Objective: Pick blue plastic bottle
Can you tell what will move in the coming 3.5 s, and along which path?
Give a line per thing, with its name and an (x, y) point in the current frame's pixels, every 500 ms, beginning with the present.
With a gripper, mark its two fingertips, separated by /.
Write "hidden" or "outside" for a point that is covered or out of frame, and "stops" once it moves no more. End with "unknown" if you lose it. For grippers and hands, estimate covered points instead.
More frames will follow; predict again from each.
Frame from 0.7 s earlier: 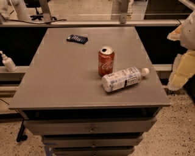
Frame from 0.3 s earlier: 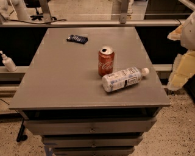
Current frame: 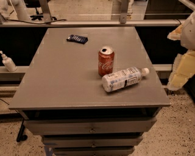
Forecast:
clear plastic bottle with blue and white label: (124, 79) (124, 79) (124, 79) (123, 79) (122, 78) (122, 72) (123, 67) (124, 64)
robot gripper: (172, 88)/(168, 37) (155, 95)/(154, 50) (142, 97)/(141, 57) (130, 95)/(130, 61) (122, 87)/(124, 66) (125, 81)/(125, 61) (127, 75)/(127, 57) (129, 72)/(127, 54)

